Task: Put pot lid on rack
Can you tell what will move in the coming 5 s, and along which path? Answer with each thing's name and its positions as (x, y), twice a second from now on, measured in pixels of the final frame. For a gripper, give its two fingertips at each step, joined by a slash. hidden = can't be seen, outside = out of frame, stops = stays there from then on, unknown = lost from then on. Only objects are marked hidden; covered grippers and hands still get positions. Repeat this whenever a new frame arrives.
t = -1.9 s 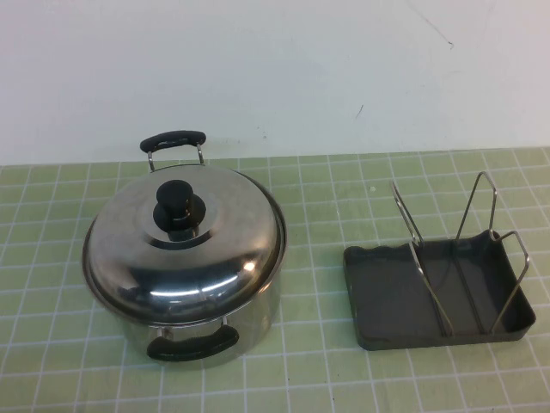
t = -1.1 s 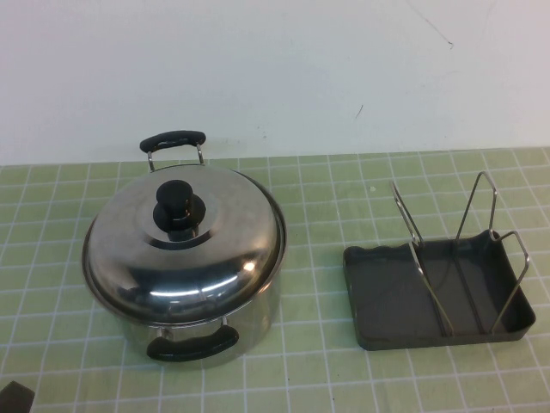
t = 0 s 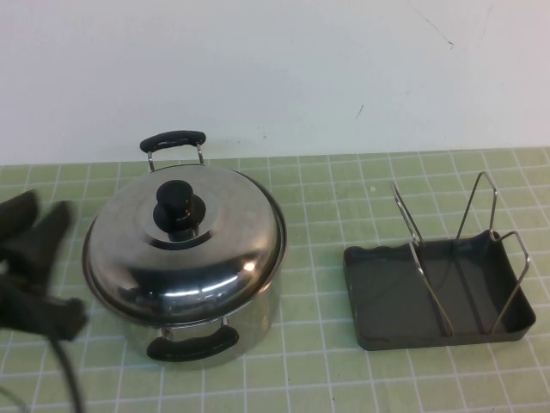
steel pot lid with black knob: (184, 244) (184, 244) (184, 244) (194, 195) (234, 191) (262, 197) (276, 197) (281, 196) (283, 198) (301, 166) (313, 123)
robot's left gripper: (35, 199)/(59, 205) (146, 175)/(206, 190) (177, 182)/(214, 187) (165, 130)/(196, 135) (182, 96)/(208, 97) (219, 106)/(244, 112) (229, 103)/(252, 110) (230, 104)/(250, 107) (230, 105)/(248, 105) (244, 116)/(263, 119) (224, 104)/(260, 108)
robot's right gripper: outside outside outside outside outside outside (475, 185)/(472, 202) (400, 157)/(401, 179) (383, 132)/(389, 152) (311, 119)/(315, 124) (309, 115)/(311, 116)

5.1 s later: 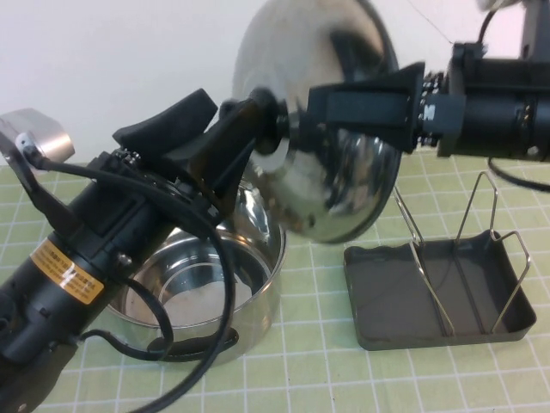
steel pot lid with black knob: (315, 114) (440, 120) (442, 200) (445, 220) (471, 230) (462, 229) stops
robot's left gripper: (220, 99)/(256, 105) (184, 141)/(186, 142) (195, 175)/(195, 175) (186, 190)/(186, 190) (113, 198)/(113, 198) outside outside stops
robot's right gripper: (313, 99)/(316, 99) (411, 139)/(417, 134) (407, 212)/(414, 209) (402, 221)/(419, 210) (486, 180)/(496, 171) outside outside outside outside outside outside

